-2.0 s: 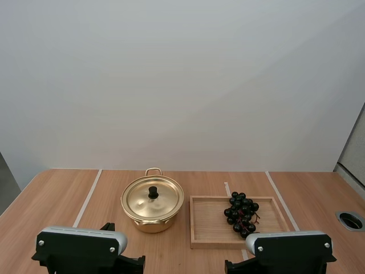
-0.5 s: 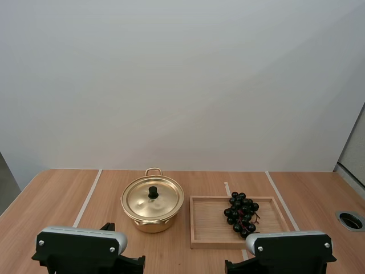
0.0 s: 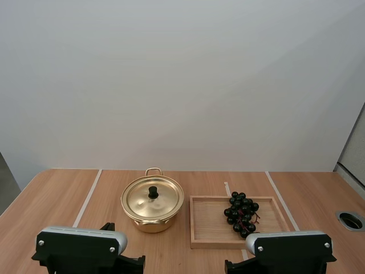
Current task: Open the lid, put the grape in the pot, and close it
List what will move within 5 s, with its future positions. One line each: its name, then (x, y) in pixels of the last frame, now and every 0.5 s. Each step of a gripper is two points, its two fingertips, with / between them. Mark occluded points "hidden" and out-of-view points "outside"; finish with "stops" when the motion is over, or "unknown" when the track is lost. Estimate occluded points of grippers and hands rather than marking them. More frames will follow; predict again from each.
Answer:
gold pot lid: (152, 197) (152, 197) (152, 197) (152, 197) (152, 197) (152, 197) (152, 197) (152, 192) (150, 159) (146, 135) (145, 134)
robot's left gripper: (111, 228)/(111, 228) (107, 211)/(107, 211) (93, 180)/(93, 180) (85, 168)/(117, 172) (131, 172)/(155, 187) (143, 173)/(162, 185) (145, 181)/(163, 193) (151, 189)/(158, 194) (149, 147)/(157, 152) (141, 119)/(151, 127) (141, 124)/(151, 132)
robot's right gripper: (255, 238)/(255, 238) (255, 235)/(255, 235) (266, 194)/(266, 194) (242, 188)/(277, 184) (239, 188)/(276, 185) (239, 193)/(275, 189) (238, 194)/(275, 190) (238, 196)/(275, 192) (232, 203)/(264, 200) (228, 210)/(255, 206) (226, 218)/(250, 213)

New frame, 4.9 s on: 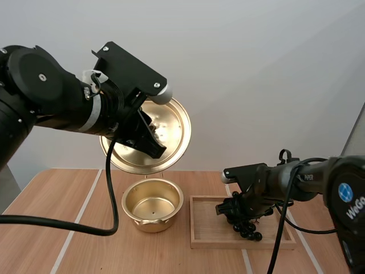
gold pot lid: (145, 134) (145, 135) (145, 135) (140, 84) (104, 14) (102, 16) (106, 29) (125, 95) (139, 143) (145, 165) (151, 187)
dark grape bunch: (242, 216) (242, 216) (248, 211) (214, 179) (167, 178) (155, 201) (154, 206) (154, 206) (154, 206) hidden hidden
robot's left gripper: (141, 124)/(151, 132) (141, 124)/(151, 132) (141, 124)/(151, 132) (134, 74)/(147, 83) outside/(110, 4) outside/(108, 6) outside/(108, 6) (107, 49)/(122, 59) (139, 138)/(147, 146) (152, 176)/(158, 181) (153, 188)/(158, 193)
robot's right gripper: (226, 215)/(251, 210) (226, 219)/(249, 215) (231, 211)/(245, 208) (200, 181)/(214, 176) (157, 182)/(169, 174) (143, 196)/(164, 183) (159, 179)/(166, 174) (216, 178)/(216, 178) (233, 192)/(233, 192) (234, 199)/(234, 199) (235, 199)/(235, 199)

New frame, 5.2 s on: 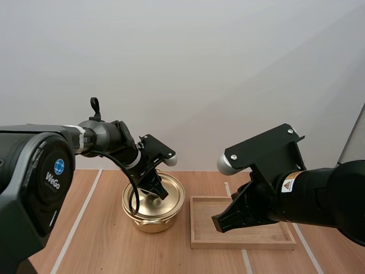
robot's left gripper: (153, 189)/(159, 195) (154, 189)/(159, 194) (154, 190)/(159, 195) (149, 191)/(164, 205) (139, 146)/(161, 167) (134, 139)/(134, 139) (116, 161)/(116, 161) (106, 168)/(106, 168) (106, 200)/(106, 200) (119, 227)/(119, 227) (115, 224)/(115, 224)
robot's right gripper: (235, 199)/(235, 199) (235, 199)/(235, 199) (234, 199)/(234, 199) (235, 199)/(235, 199) (243, 169)/(243, 169) (244, 156)/(244, 156) (261, 169)/(261, 169) (282, 167)/(282, 167) (255, 219)/(256, 219) (262, 237)/(262, 237) (263, 238)/(263, 238)

